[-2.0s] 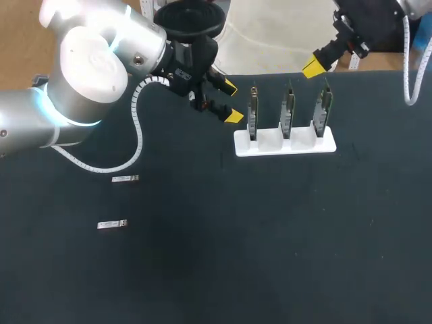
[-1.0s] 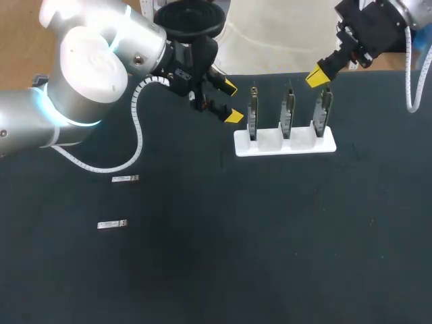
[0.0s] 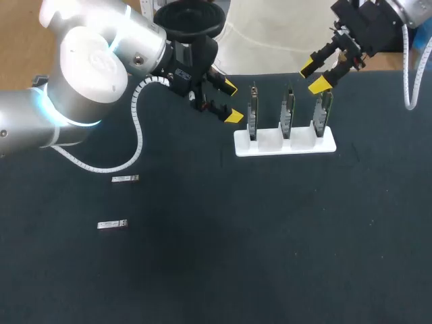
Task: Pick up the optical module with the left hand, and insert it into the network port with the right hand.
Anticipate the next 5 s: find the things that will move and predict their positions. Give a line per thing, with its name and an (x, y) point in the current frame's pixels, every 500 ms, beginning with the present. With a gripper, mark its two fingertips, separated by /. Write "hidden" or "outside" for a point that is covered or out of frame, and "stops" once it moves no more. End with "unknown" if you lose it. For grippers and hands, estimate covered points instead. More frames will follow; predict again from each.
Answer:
robot's left gripper: (234, 93)/(240, 117) (235, 83)/(241, 109) (208, 97)/(210, 128) (164, 119)/(165, 152) (126, 140)/(126, 173) (118, 153)/(116, 185) (120, 157)/(117, 189) (119, 162)/(117, 193) (119, 166)/(116, 196) (119, 170)/(116, 200) (117, 172)/(116, 202)

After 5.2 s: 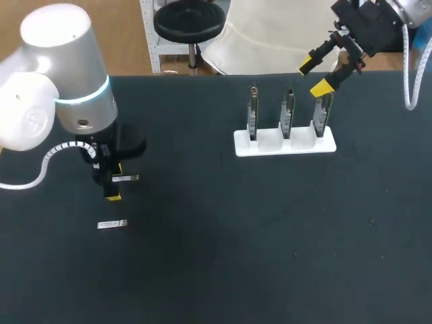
small silver optical module: (126, 179) (126, 178) (126, 178) (126, 178) (126, 178) (126, 179) (126, 179) (132, 169) (147, 128) (173, 80) (212, 54)
robot's left gripper: (118, 174)/(116, 199) (124, 172)/(125, 175) (120, 173)/(120, 181) (119, 161)/(118, 191) (119, 165)/(118, 195) (118, 169)/(118, 198) (119, 177)/(118, 189) (122, 177)/(122, 181) (137, 136)/(138, 140) (168, 80)/(170, 84) (211, 51)/(213, 55)

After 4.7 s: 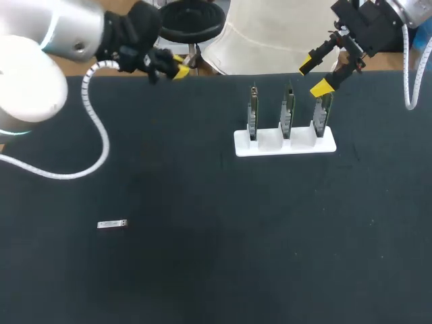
small silver optical module: (186, 63) (230, 47) (266, 45) (285, 54) (295, 61) (297, 65) (297, 66) (296, 67) (294, 69) stops
robot's left gripper: (184, 66)/(186, 71) (228, 46)/(229, 50) (267, 50)/(268, 54) (285, 60)/(286, 64) (294, 68)/(295, 72) (295, 70)/(296, 74) (296, 71)/(297, 75) (296, 73)/(297, 77) stops

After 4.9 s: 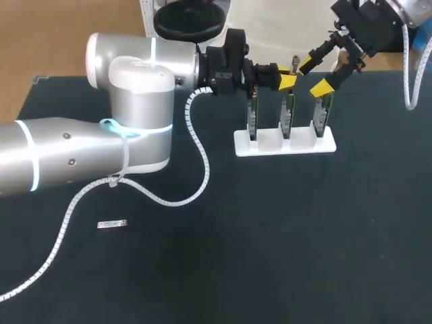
robot's left gripper: (293, 75)/(294, 79) (294, 75)/(295, 79) (294, 75)/(295, 79) (294, 75)/(295, 79) (294, 75)/(295, 78) (294, 75)/(295, 78) (294, 75)/(295, 79) (294, 75)/(295, 78) (293, 75)/(295, 78) (293, 73)/(296, 81) (287, 65)/(296, 89)
robot's right gripper: (312, 92)/(301, 72) (312, 92)/(301, 72) (312, 92)/(301, 72) (316, 76)/(305, 55) (314, 71)/(300, 50) (303, 72)/(291, 51) (300, 73)/(288, 51) (299, 71)/(289, 51) (295, 63)/(293, 60) stops

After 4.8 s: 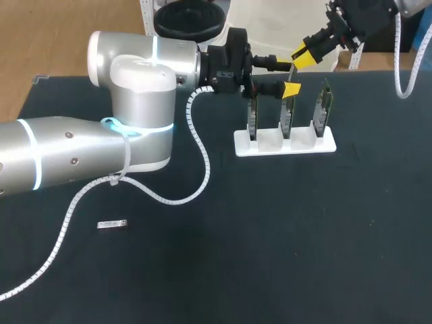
small silver optical module: (294, 69) (294, 69) (294, 69) (293, 69) (293, 70) (294, 71) (291, 74) stops
robot's left gripper: (291, 68)/(298, 86) (284, 66)/(293, 91) (276, 71)/(285, 97) (278, 78)/(286, 104) (275, 80)/(283, 106) stops
robot's right gripper: (295, 63)/(293, 60) (294, 64)/(292, 61) (295, 64)/(293, 61) (295, 64)/(293, 61) (294, 65)/(293, 61) (295, 66)/(294, 62) (291, 70)/(290, 66) stops

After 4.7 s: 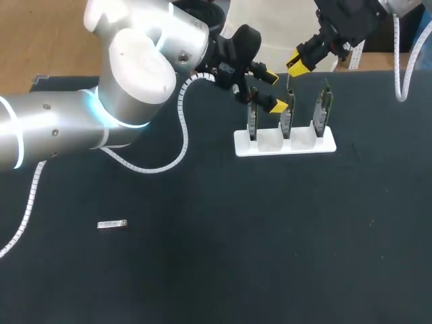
robot's right gripper: (290, 72)/(289, 68) (292, 74)/(291, 70) (292, 75)/(291, 71) (292, 79)/(291, 75) (297, 83)/(290, 62) (306, 73)/(295, 48) (294, 64)/(291, 58) (288, 65)/(288, 65) stops

